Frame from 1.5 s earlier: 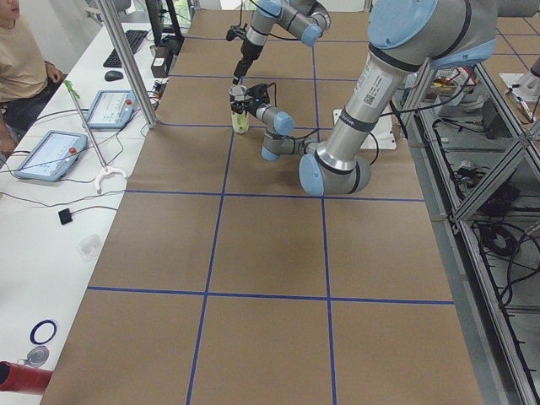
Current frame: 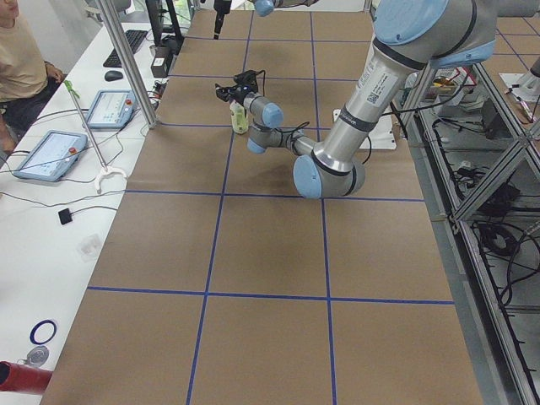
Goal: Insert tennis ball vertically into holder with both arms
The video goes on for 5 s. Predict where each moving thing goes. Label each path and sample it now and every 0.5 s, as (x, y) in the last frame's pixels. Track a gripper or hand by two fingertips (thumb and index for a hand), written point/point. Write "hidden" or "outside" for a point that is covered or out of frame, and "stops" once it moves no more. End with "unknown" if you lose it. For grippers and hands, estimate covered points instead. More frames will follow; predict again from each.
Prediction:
hand on the left: (15, 147)/(10, 157) (25, 115)/(24, 122) (35, 83)/(38, 87) (42, 59)/(49, 61) (41, 68)/(49, 70) (40, 76)/(48, 80) (35, 68)/(42, 71) (25, 37)/(29, 37) (39, 47)/(44, 49) (53, 57)/(59, 60) (63, 65)/(70, 70)
hand on the right: (56, 77)/(62, 82) (52, 67)/(60, 69) (49, 57)/(59, 57) (46, 51)/(57, 50) (44, 62)/(53, 64) (42, 74)/(49, 78) (48, 77)/(52, 83) (65, 68)/(67, 75) stops
robot's left gripper: (216, 85)/(234, 78) (196, 102)/(216, 96) (173, 132)/(196, 126) (150, 164)/(177, 161) (144, 195)/(172, 189) (138, 226)/(165, 215) (149, 254)/(173, 235) (171, 286)/(188, 261) (223, 289)/(231, 259) (257, 290)/(260, 260) (259, 293)/(261, 262)
robot's right gripper: (217, 39)/(219, 29) (237, 24)/(237, 15) (256, 14)/(255, 5) (264, 11)/(263, 3) (264, 11)/(263, 3) (264, 11)/(263, 3) (265, 11)/(264, 3) (267, 12)/(266, 4) (267, 12)/(267, 4) stops

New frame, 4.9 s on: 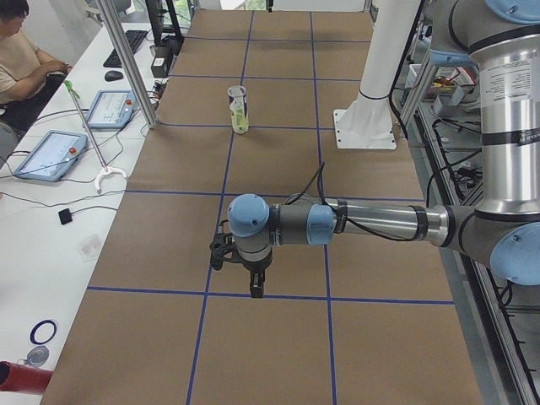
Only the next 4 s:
hand on the left: (64, 65)/(71, 69) (61, 66)/(67, 71) (57, 66)/(64, 73) (51, 68)/(58, 75) (47, 71)/(53, 78) (49, 74)/(56, 80) (52, 77)/(58, 83) (60, 80)/(66, 88) (67, 83)/(74, 92)
hand on the right: (65, 68)/(70, 72) (62, 72)/(67, 77) (59, 77)/(64, 82) (56, 81)/(61, 87) (56, 81)/(60, 87) (60, 75)/(64, 82) (65, 70)/(68, 77) outside outside

